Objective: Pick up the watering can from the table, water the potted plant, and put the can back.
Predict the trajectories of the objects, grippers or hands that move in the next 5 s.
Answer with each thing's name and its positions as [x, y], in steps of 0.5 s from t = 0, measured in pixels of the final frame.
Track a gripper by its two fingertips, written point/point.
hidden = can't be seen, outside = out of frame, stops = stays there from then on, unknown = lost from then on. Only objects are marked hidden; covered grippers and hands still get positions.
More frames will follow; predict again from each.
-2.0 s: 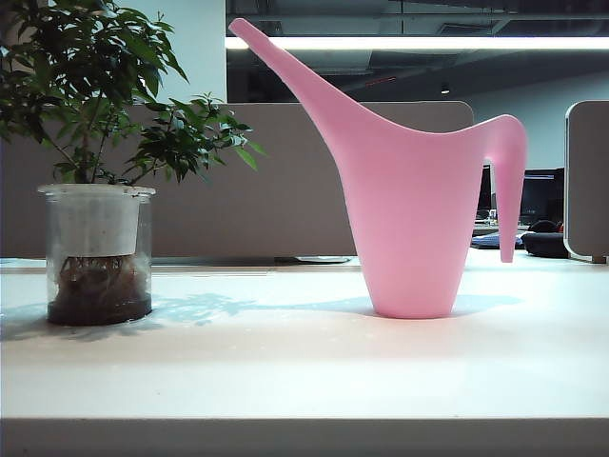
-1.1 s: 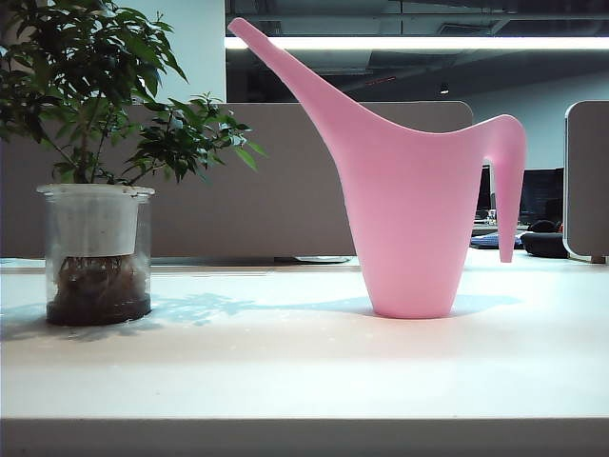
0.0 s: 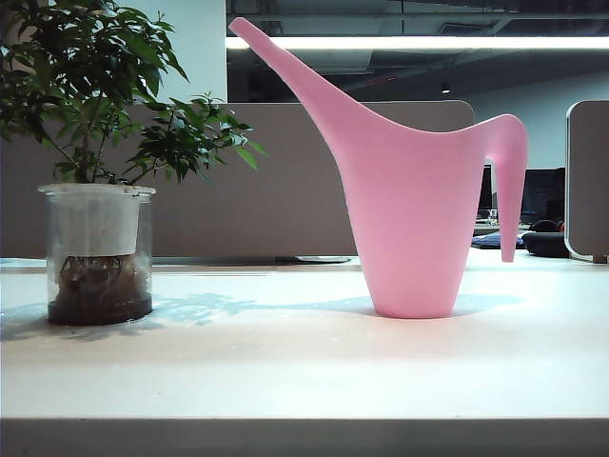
pink watering can: [406, 188] [406, 188] [406, 188] [406, 188] [406, 188] [407, 187] [411, 186] [424, 104] [394, 55] [375, 58] [352, 48]
robot's right gripper: outside [596, 40]/outside [548, 141]/outside [491, 194]/[545, 194] [479, 198]/[530, 196] [491, 177]/[514, 176] [493, 171]/[516, 169] [517, 59]/[543, 55] [460, 8]/outside outside outside

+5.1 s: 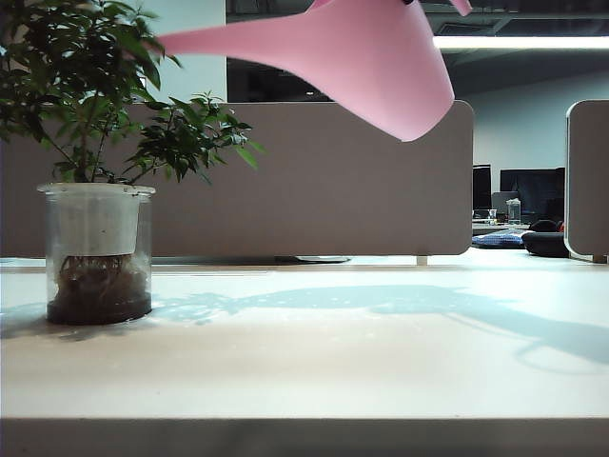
pink watering can: [348, 47] [344, 67] [343, 67] [356, 75] [384, 85] [415, 74] [418, 134] [419, 180] [415, 183] [420, 189] [420, 189]
robot's right gripper: outside outside outside outside [456, 25]/[479, 14] [495, 91]/[519, 93] [513, 155]/[539, 157] [503, 187]/[530, 189] [498, 193]/[537, 194] [509, 171]/[553, 173] [528, 176]/[584, 179]

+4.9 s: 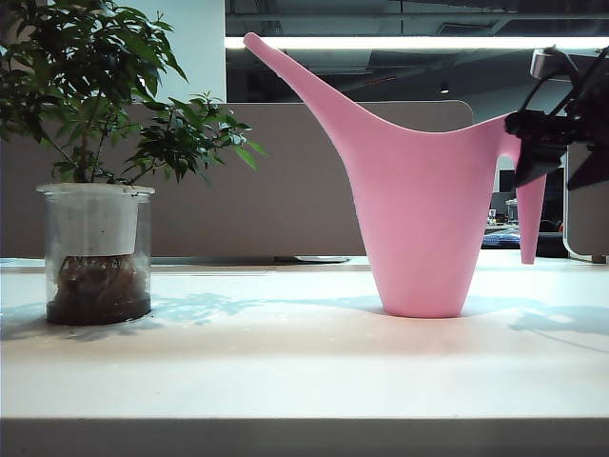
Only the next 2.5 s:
robot's right gripper: [519, 182]/[573, 185] [562, 118]/outside outside outside outside outside

